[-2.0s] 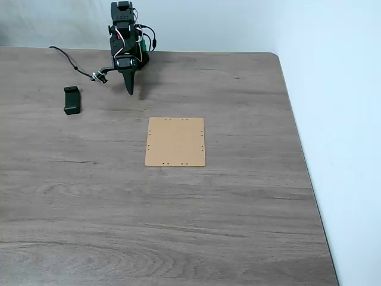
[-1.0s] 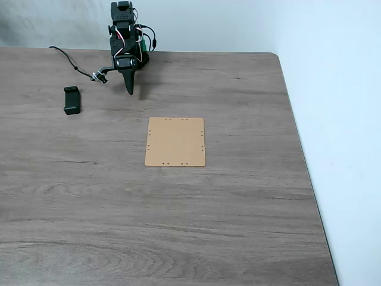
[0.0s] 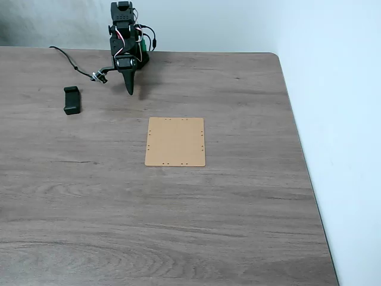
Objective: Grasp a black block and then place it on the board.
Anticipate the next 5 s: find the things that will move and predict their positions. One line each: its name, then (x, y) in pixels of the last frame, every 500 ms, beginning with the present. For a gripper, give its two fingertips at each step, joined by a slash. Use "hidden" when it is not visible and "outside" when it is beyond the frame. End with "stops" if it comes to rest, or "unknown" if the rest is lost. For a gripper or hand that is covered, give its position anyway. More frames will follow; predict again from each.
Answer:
black block: (72, 100) (72, 100) (72, 100) (72, 100) (72, 100) (72, 100) (72, 100) (72, 100) (71, 100) (70, 98) (81, 99)
gripper: (131, 96)/(131, 96) (130, 96)/(130, 96) (121, 93)/(121, 93) (104, 89)/(105, 91) (83, 89)/(84, 93) (70, 97)/(71, 102) (67, 102)/(68, 107) (67, 106)/(67, 111) (65, 108)/(65, 110) (64, 110)/(64, 110) (72, 108)/(72, 108)

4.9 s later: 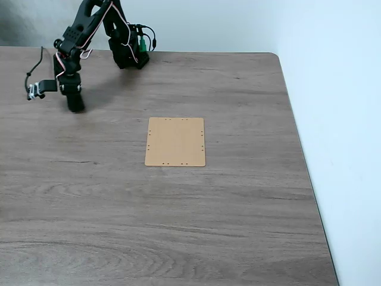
black block: (74, 99) (107, 99) (133, 103) (149, 115) (164, 126) (169, 132) stops
gripper: (70, 109)/(70, 109) (105, 108)/(105, 108) (139, 113)/(139, 113) (159, 124)/(159, 124) (168, 137)/(168, 137) (175, 140)/(177, 141) (170, 141)/(174, 142) (127, 122)/(127, 122) (117, 101)/(117, 101) (123, 94)/(123, 94) (124, 96)/(124, 96)

